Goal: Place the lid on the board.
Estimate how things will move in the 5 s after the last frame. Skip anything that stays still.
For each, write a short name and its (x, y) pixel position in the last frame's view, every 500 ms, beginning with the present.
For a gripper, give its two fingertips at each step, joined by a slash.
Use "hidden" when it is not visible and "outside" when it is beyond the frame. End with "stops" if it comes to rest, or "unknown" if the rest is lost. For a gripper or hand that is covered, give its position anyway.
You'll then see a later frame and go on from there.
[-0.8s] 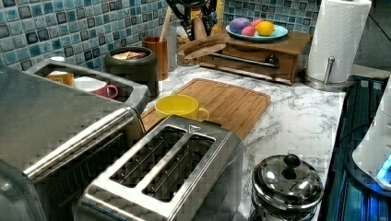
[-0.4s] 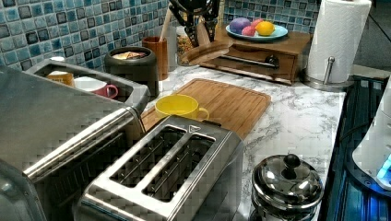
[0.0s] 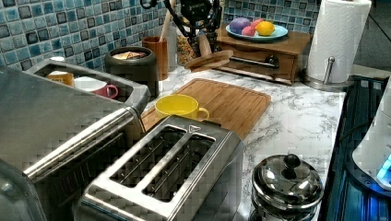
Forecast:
round wooden lid with handle: (208, 57) (224, 65) (238, 73) (231, 76) (224, 78) (219, 81) (216, 85) (213, 89) stops
black robot gripper: (197, 54)/(214, 50) (214, 61)/(229, 58) (230, 71)/(243, 69) (223, 73)/(236, 71) (217, 75)/(230, 74) (212, 77)/(229, 74) (208, 78)/(232, 74) (204, 78)/(234, 74) (199, 72)/(229, 69) (198, 67)/(227, 66) (195, 65)/(224, 64)

